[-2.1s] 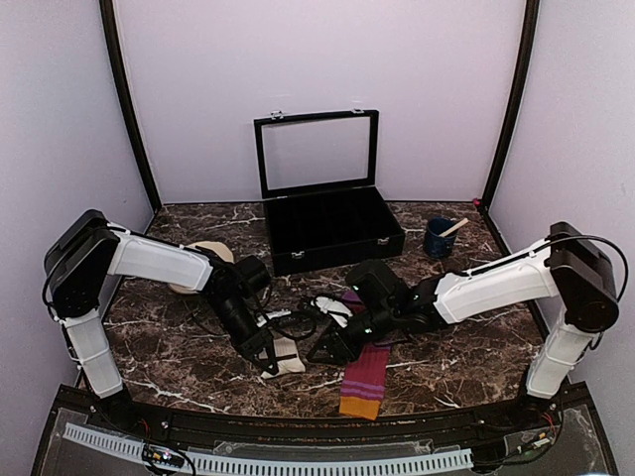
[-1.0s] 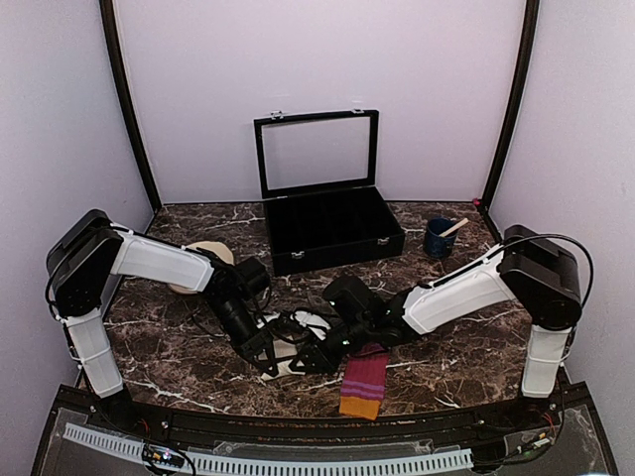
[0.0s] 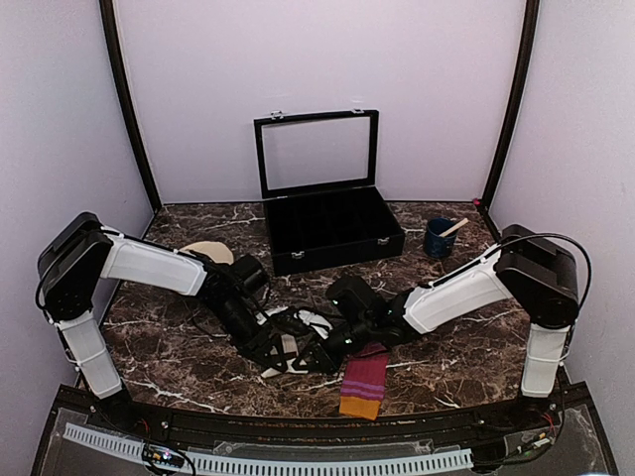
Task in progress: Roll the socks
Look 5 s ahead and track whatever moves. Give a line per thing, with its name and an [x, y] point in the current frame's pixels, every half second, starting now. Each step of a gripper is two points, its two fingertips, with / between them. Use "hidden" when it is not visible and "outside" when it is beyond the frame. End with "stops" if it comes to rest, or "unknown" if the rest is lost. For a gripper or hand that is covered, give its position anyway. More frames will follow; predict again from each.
cream and brown sock: [283, 353] [282, 350] [282, 349] [282, 349] [283, 349] [284, 349] [283, 348] [280, 345] [273, 345] [271, 346] [275, 342]
robot's left gripper: [271, 366]/[284, 369] [270, 365]/[284, 368] [268, 366]/[285, 371] [268, 367]/[286, 372] [266, 369]/[285, 373] [267, 369]/[286, 372] [266, 364]/[286, 365] [251, 354]/[272, 354] [250, 351]/[265, 351] [256, 353]/[269, 356] [260, 354]/[272, 359]
robot's right gripper: [295, 366]/[295, 366] [295, 361]/[295, 361] [295, 360]/[296, 359] [296, 356]/[297, 356] [299, 356]/[300, 356] [302, 356]/[303, 356] [300, 356]/[300, 356] [295, 358]/[296, 358] [286, 365]/[286, 364] [281, 363]/[282, 363] [287, 354]/[287, 355]

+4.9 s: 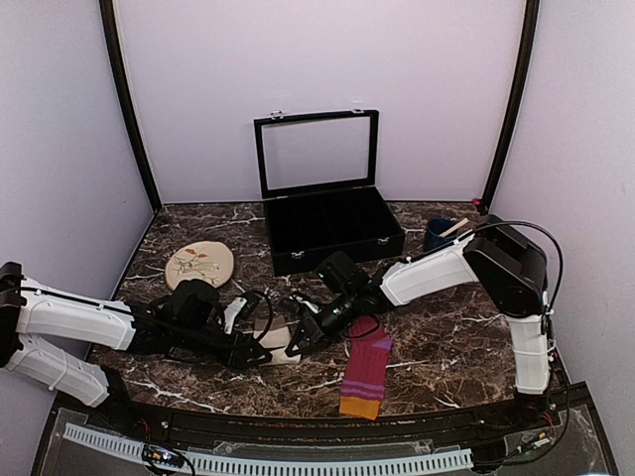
robot's left gripper: [259, 353]/[271, 358] [264, 358]/[271, 362] [266, 361]/[267, 362] [263, 362]/[263, 362] [272, 362]/[273, 362] [269, 364]/[270, 364] [270, 363]/[271, 363] [270, 364]/[271, 364] [271, 365]/[272, 365] [270, 365]/[271, 365] [265, 362]/[272, 359]
robot's right gripper: [288, 354]/[288, 355] [284, 355]/[285, 355] [283, 356]/[284, 356] [286, 356]/[293, 356] [297, 347]/[304, 344] [309, 353]/[316, 342] [294, 368]/[300, 347] [284, 375]/[286, 354] [284, 376]/[285, 355] [287, 370]/[289, 355] [286, 367]/[286, 365]

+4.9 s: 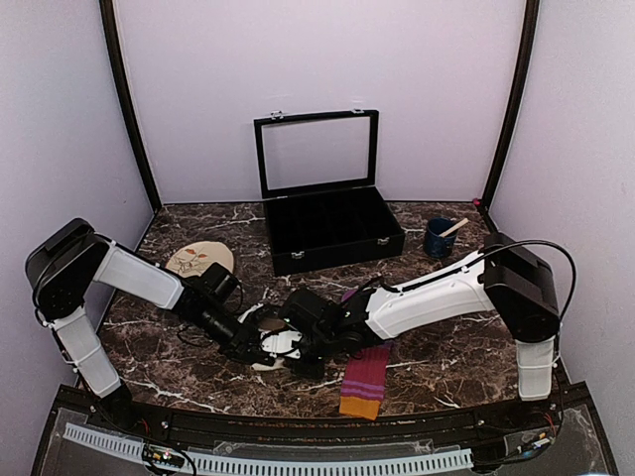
cream and brown sock: [271, 345] [271, 349] [272, 352] [275, 350] [277, 351] [279, 353] [282, 354] stops
robot's left gripper: [266, 364]/[272, 362] [251, 351]/[262, 349] [245, 335]/[256, 333] [251, 343]/[262, 344] [262, 349]/[273, 356] [267, 351]/[277, 363] [270, 362]/[280, 375] [269, 364]/[277, 376] [275, 371]/[277, 374] [277, 371]/[279, 373] [274, 368]/[275, 369]
robot's right gripper: [286, 366]/[286, 365] [285, 371]/[285, 369] [285, 371]/[286, 370] [289, 369]/[290, 369] [292, 370]/[292, 370] [293, 371]/[293, 371] [295, 371]/[296, 370] [298, 371]/[299, 371] [300, 371]/[301, 371] [301, 372]/[306, 370] [307, 369]/[313, 365]

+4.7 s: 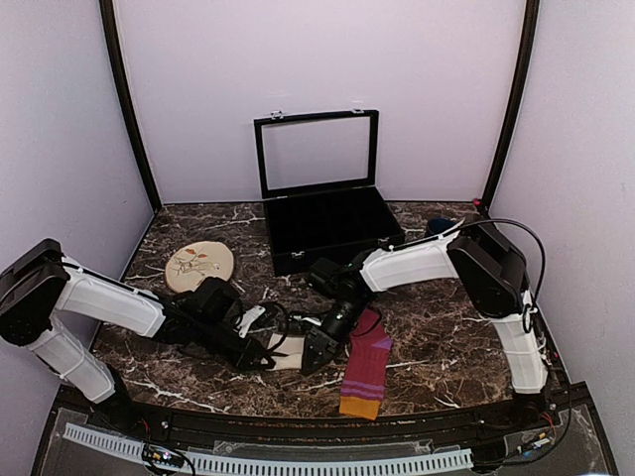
robot's left gripper: [272, 365]/[273, 366] [276, 366]/[277, 367] [272, 371]/[273, 371] [272, 372]/[273, 371] [272, 371]/[273, 371] [273, 372]/[274, 371] [271, 375]/[272, 374] [271, 375]/[271, 375] [263, 370]/[269, 367] [253, 349]/[261, 348] [266, 350]/[274, 354]
robot's right gripper: [305, 373]/[311, 371] [309, 361]/[315, 356] [322, 351]/[329, 342] [301, 369]/[306, 350] [293, 373]/[295, 353] [290, 375]/[292, 357] [291, 378]/[292, 364] [294, 379]/[294, 376] [292, 377]/[293, 375] [297, 371]/[298, 370] [300, 370]/[301, 370]

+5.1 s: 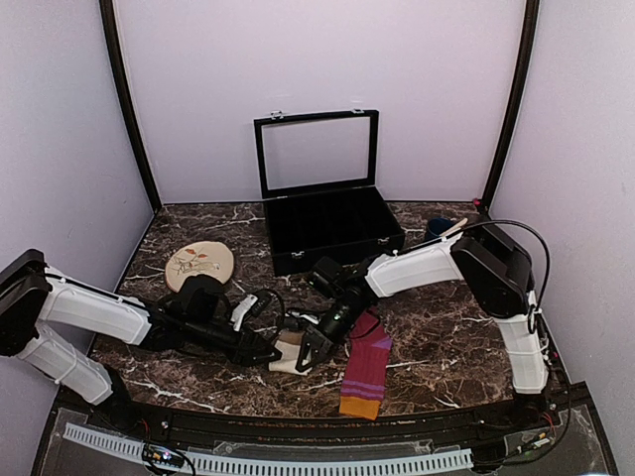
robot's left gripper: [272, 350]/[280, 356] [272, 354]/[281, 363] [275, 365]/[282, 375] [285, 371]/[286, 373] [289, 375]/[290, 377] [283, 370]/[284, 371] [283, 368]/[284, 368] [283, 369]/[284, 369] [281, 370]/[282, 369] [280, 370]/[281, 369] [276, 364]/[281, 361]
robot's right gripper: [299, 369]/[300, 369] [300, 369]/[301, 369] [303, 370]/[304, 370] [305, 371]/[306, 371] [304, 365]/[309, 365] [315, 353]/[322, 350] [323, 344]/[330, 334] [311, 365]/[316, 346] [299, 372]/[302, 351] [301, 370]/[301, 368] [303, 371]/[304, 368]

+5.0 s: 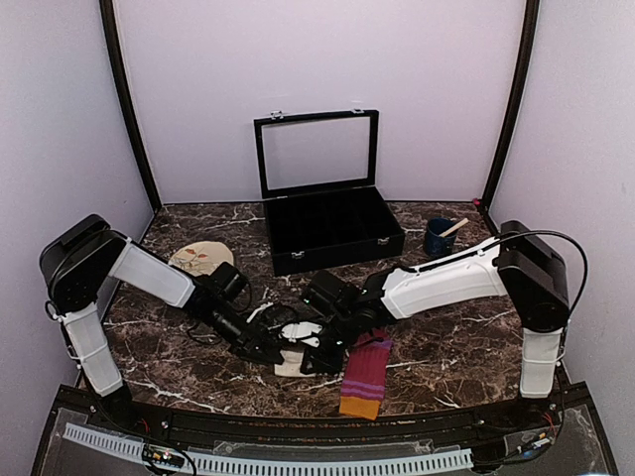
cream and brown sock: [293, 361] [300, 358] [303, 359] [305, 360] [307, 362] [310, 363] [312, 365] [313, 366] [315, 367] stops
robot's left gripper: [276, 364]/[281, 361] [267, 343]/[275, 342] [277, 351]/[288, 358] [284, 355]/[292, 365] [298, 369]/[303, 379] [296, 368]/[303, 380] [289, 364]/[297, 379] [293, 376]/[294, 377] [298, 381]/[299, 382] [298, 374]/[299, 375] [296, 378]/[297, 378]
robot's right gripper: [303, 371]/[304, 368] [309, 368]/[310, 366] [311, 368]/[312, 367] [312, 369]/[313, 369] [316, 372]/[317, 371] [317, 373]/[317, 373] [318, 374]/[319, 373] [319, 374]/[320, 374] [320, 373]/[325, 371] [322, 367]/[329, 363] [331, 361]/[338, 356]

